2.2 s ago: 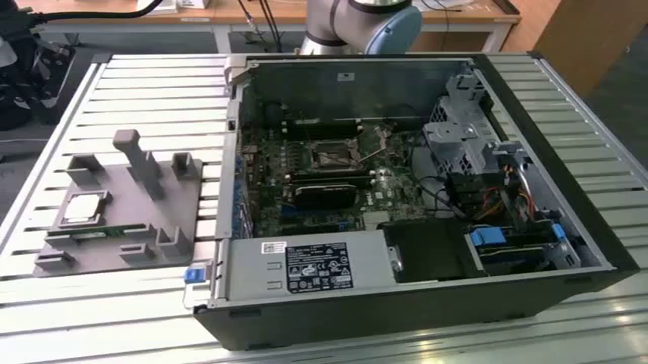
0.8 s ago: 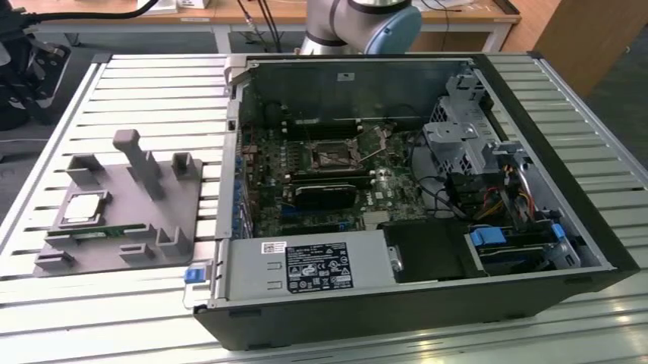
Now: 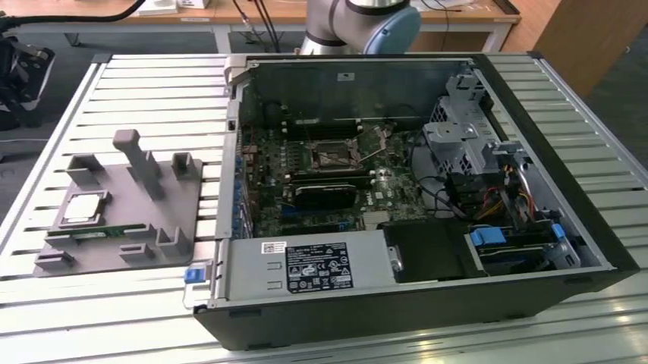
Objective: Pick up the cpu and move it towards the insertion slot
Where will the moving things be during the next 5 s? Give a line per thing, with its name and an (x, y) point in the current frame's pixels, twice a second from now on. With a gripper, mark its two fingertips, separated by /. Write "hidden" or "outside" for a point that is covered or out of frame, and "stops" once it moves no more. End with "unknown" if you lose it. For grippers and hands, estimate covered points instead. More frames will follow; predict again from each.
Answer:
gripper: (38, 134)/(38, 134) (33, 136)/(32, 136) (31, 140)/(31, 140) (39, 143)/(24, 144) (50, 147)/(18, 149) (59, 151)/(13, 154) (64, 155)/(13, 159) (66, 161)/(10, 165) (67, 167)/(6, 171) (68, 172)/(9, 176) (71, 176)/(13, 180)

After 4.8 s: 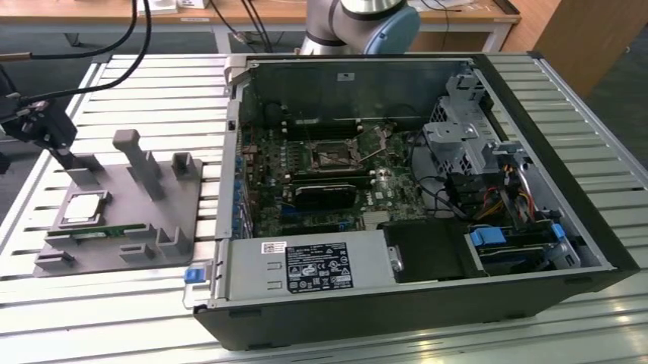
gripper: (70, 174)/(11, 178) (73, 178)/(15, 182) (76, 183)/(19, 187) (80, 187)/(24, 191) (84, 190)/(29, 195) (87, 195)/(33, 199) (91, 198)/(37, 203) (94, 201)/(41, 206) (97, 205)/(45, 209) (100, 208)/(49, 213) (101, 211)/(56, 216)

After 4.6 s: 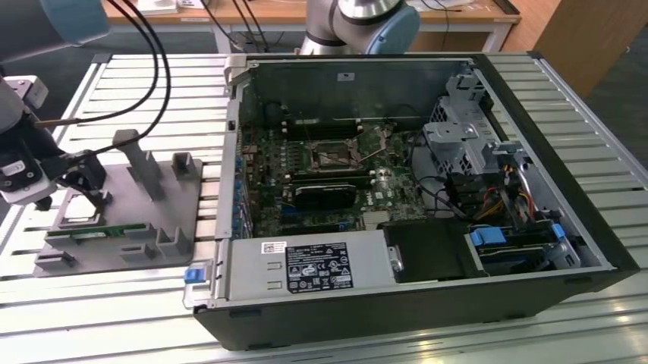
gripper: (100, 209)/(50, 213) (101, 212)/(57, 216) (101, 212)/(62, 216) (102, 213)/(64, 216) (103, 213)/(65, 217) (101, 214)/(68, 217) (100, 214)/(70, 217) (99, 213)/(69, 216) (96, 210)/(66, 213) stops

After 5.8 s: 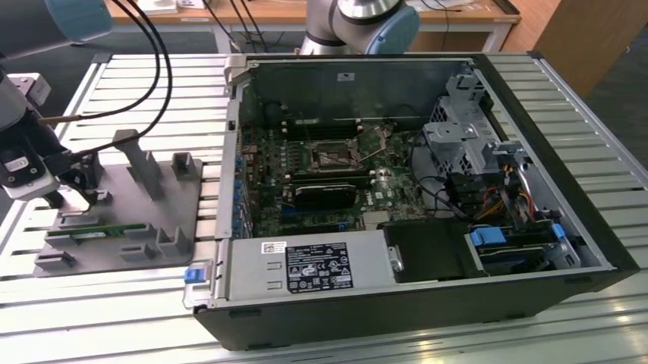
silver square CPU: (74, 202) (72, 200) (70, 199) (67, 197) (66, 195) (64, 193) (62, 191) (60, 189) (59, 187) (57, 185) (55, 182)
gripper: (94, 208)/(64, 211) (93, 207)/(63, 210) (91, 205)/(61, 208) (90, 204)/(59, 206) (89, 202)/(57, 205) (87, 200)/(55, 203) (85, 198)/(53, 200) (83, 196)/(51, 199) (81, 193)/(49, 196) (79, 191)/(46, 194) (77, 189)/(44, 192)

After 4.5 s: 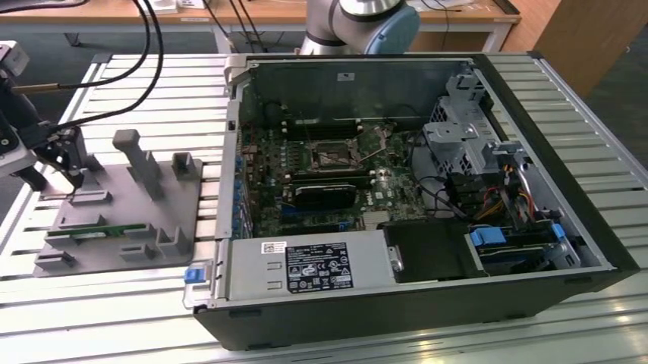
silver square CPU: (57, 185) (55, 182) (53, 180) (51, 178) (48, 176) (46, 173) (42, 168) (37, 164) (31, 159) (25, 153) (20, 147)
gripper: (79, 191)/(46, 194) (77, 189)/(44, 192) (76, 188)/(42, 190) (74, 186)/(40, 188) (72, 183)/(38, 186) (69, 180)/(34, 183) (65, 176)/(30, 179) (61, 171)/(25, 174) (56, 166)/(20, 168) (52, 161)/(15, 163) (47, 155)/(9, 158)

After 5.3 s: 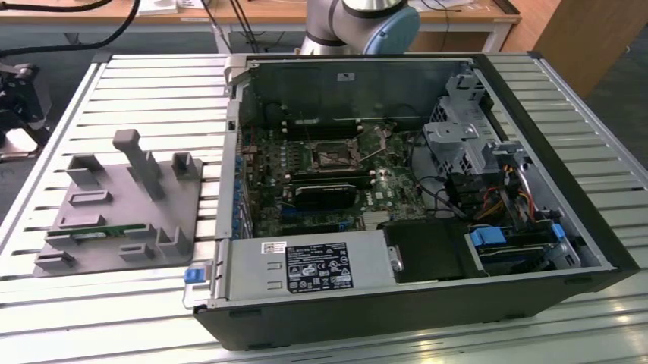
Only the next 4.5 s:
silver square CPU: (17, 144) (11, 138) (5, 129) (2, 120) (0, 112) (0, 107) (0, 103) (3, 103) (9, 103) (18, 102)
gripper: (45, 152)/(6, 154) (39, 146)/outside (34, 139)/outside (28, 132)/outside (20, 123)/outside (14, 116)/outside (20, 114)/outside (29, 114)/outside (40, 114)/outside (48, 113)/(5, 116)

